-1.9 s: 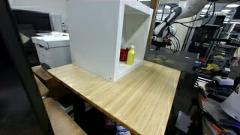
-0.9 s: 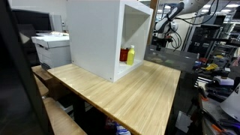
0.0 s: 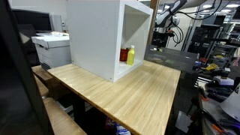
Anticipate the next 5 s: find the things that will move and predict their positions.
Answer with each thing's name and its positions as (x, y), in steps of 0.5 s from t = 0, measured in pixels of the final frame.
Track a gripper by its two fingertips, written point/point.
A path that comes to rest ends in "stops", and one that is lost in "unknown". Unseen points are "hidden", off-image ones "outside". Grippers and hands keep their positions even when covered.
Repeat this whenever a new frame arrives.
small yellow object: (157, 50) (159, 47) (160, 45) (162, 42) (162, 39) (162, 35) (161, 32) (163, 29) stops
gripper: (158, 50)/(158, 51) (159, 47)/(160, 48) (161, 45)/(161, 46) (162, 41)/(162, 42) (162, 39)/(163, 40) (162, 35)/(163, 36) (161, 32)/(162, 32) (162, 29)/(163, 29) stops

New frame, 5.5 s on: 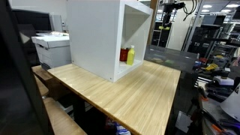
small yellow object: (164, 28) (166, 24) (167, 19) (166, 15) (164, 10) (162, 6) (160, 3) (159, 1) hidden hidden hidden
gripper: (164, 28)/(165, 28) (165, 24)/(166, 24) (167, 20)/(168, 20) (166, 16)/(168, 16) (164, 12)/(166, 12) (162, 7)/(164, 7) (160, 4)/(163, 4) (157, 0)/(160, 0) outside outside outside

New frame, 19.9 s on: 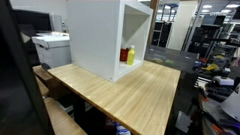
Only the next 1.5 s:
gripper: outside outside (166, 1)/(173, 0) (166, 2)/(172, 0)

